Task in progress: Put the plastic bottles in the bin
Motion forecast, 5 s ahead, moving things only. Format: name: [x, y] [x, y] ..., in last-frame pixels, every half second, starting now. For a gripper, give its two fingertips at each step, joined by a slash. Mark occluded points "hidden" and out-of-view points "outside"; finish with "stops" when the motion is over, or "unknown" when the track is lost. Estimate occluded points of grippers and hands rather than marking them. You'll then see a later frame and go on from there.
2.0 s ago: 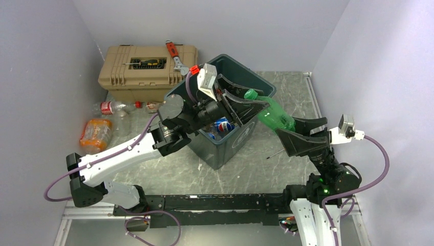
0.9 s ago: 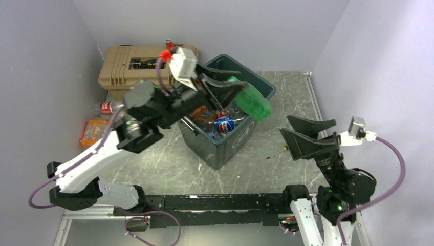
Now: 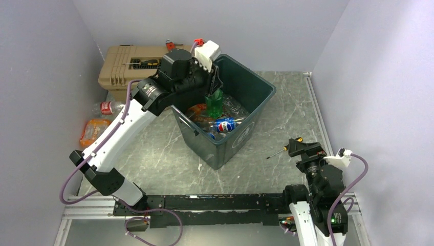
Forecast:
green plastic bottle: [215, 101] [220, 128] [215, 129] [211, 129] [221, 129] hidden hidden hidden hidden hidden hidden
dark green bin: [220, 111] [220, 111] [220, 111] [221, 111] [227, 111] [238, 109] [255, 104] [274, 95] [282, 88] [282, 86] [283, 84]
crumpled Pepsi bottle: [225, 125] [225, 125] [225, 125] [226, 125] [233, 125] [244, 122] [260, 117] [276, 106] [283, 99] [284, 95] [285, 91]
robot's left gripper: [217, 80]/[222, 84] [203, 73]/[223, 84] [165, 72]/[189, 78] [176, 87]/[189, 88] [187, 92]/[191, 92] [203, 94]/[205, 94] [224, 89]/[225, 89] [240, 81]/[242, 80] [252, 76]/[253, 75] [247, 76]/[254, 73] [225, 82]/[244, 79]
robot's right gripper: [292, 139]/[302, 152] [290, 139]/[301, 152] [287, 138]/[299, 150] [295, 139]/[307, 146] [296, 140]/[308, 147] [295, 138]/[308, 145] [296, 135]/[309, 143] [298, 129]/[311, 138] [297, 127]/[311, 136] [299, 126]/[313, 135] [294, 128]/[308, 135]

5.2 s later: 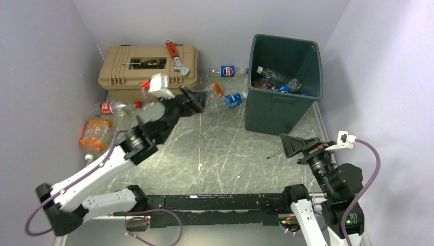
robot's left gripper: [190, 95]/[209, 92] [198, 128]/[214, 120] [207, 123]/[216, 112] [212, 112]/[218, 102] [213, 108]/[217, 100] [214, 107]/[216, 103] [210, 119]/[214, 115] [213, 96]/[231, 95] [207, 94]/[222, 103] [211, 95]/[222, 107] [210, 98]/[217, 106]
robot's right gripper: [282, 133]/[296, 136] [276, 141]/[289, 143] [275, 144]/[287, 146] [273, 146]/[287, 149] [274, 147]/[288, 149] [274, 147]/[289, 150] [278, 148]/[292, 150] stops

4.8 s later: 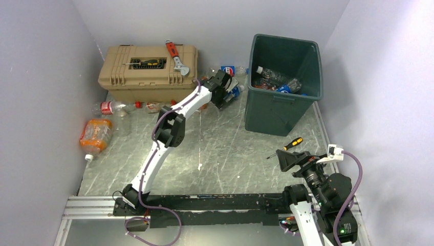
blue-label water bottle with white cap: [230, 97] [227, 92] [213, 47] [169, 79] [196, 113] [194, 113] [192, 115] [197, 112] [233, 95] [269, 78] [274, 78]
robot's left gripper: [210, 96]/[219, 106] [207, 96]/[215, 104] [190, 62]/[203, 70] [161, 88]/[176, 100] [188, 125]/[197, 136] [190, 125]/[198, 136] [188, 127]/[196, 138] [182, 125]/[195, 141] [158, 124]/[176, 133] [159, 132]/[179, 137] [160, 134]/[180, 137]
robot's right gripper: [278, 149]/[294, 152] [279, 149]/[294, 152] [281, 150]/[297, 152] [288, 131]/[299, 124] [276, 92]/[282, 86] [219, 105]/[229, 94] [194, 105]/[205, 95] [197, 98]/[201, 94] [306, 40]/[316, 42] [293, 49]/[301, 51] [275, 62]/[296, 70]

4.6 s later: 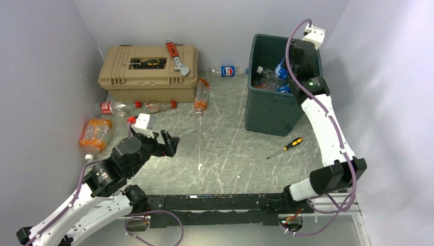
blue-label water bottle with white cap: [279, 73] [272, 79] [267, 83] stops
slim orange-label bottle: [201, 96] [201, 96] [201, 96] [201, 96] [201, 96] [201, 95] [206, 107] [210, 120] [214, 155] [216, 166] [215, 173]
robot's left gripper: [159, 133]/[179, 137] [162, 133]/[182, 136] [181, 125]/[200, 127] [190, 119]/[207, 121] [194, 109]/[208, 110] [198, 108]/[205, 108] [209, 116]/[217, 120] [189, 132]/[193, 142] [195, 141]/[193, 152] [194, 156]/[190, 166] [195, 156]/[191, 166]
robot's right gripper: [290, 57]/[298, 59] [277, 60]/[298, 69] [285, 87]/[304, 90] [288, 103]/[305, 104] [289, 110]/[306, 109] [289, 111]/[305, 110] [288, 109]/[304, 106] [263, 103]/[274, 96] [216, 135]/[226, 123] [211, 160]/[219, 141] [201, 176]/[209, 157]

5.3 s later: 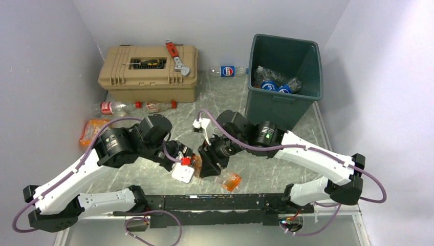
slim orange-label bottle: [214, 173] [224, 158] [230, 139] [226, 133] [224, 137] [223, 144] [224, 144] [233, 134] [280, 78] [292, 70] [287, 85]
robot's left gripper: [194, 156]/[190, 166] [194, 134]/[192, 162] [223, 133]/[228, 157] [233, 149]/[233, 152] [226, 154]/[226, 155] [225, 157]/[225, 158] [224, 157]/[224, 158] [215, 141]/[221, 162] [163, 125]/[179, 143] [158, 129]/[177, 143] [161, 131]/[180, 143]
robot's right gripper: [201, 175]/[205, 167] [216, 153]/[217, 151] [228, 126]/[229, 123] [222, 132]/[224, 125] [254, 119]/[262, 98] [216, 121]/[228, 108] [225, 119]/[232, 112] [239, 113]/[243, 109] [312, 52]/[321, 53] [319, 43]/[327, 46] [286, 54]/[307, 63]

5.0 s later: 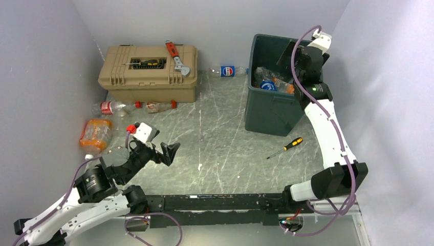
robot's left gripper: [160, 131]/[180, 142] [165, 126]/[186, 135] [182, 106]/[202, 107] [133, 133]/[150, 121] [111, 137]/[131, 129] [93, 141]/[112, 137] [97, 133]/[114, 131] [101, 135]/[112, 133] [109, 133]/[116, 131] [120, 124]/[137, 114] [133, 124]/[148, 112]
robot's right gripper: [285, 54]/[307, 63] [290, 65]/[310, 70] [269, 104]/[283, 98] [228, 128]/[238, 118] [210, 144]/[220, 131] [205, 156]/[214, 141] [209, 159]/[218, 145] stops

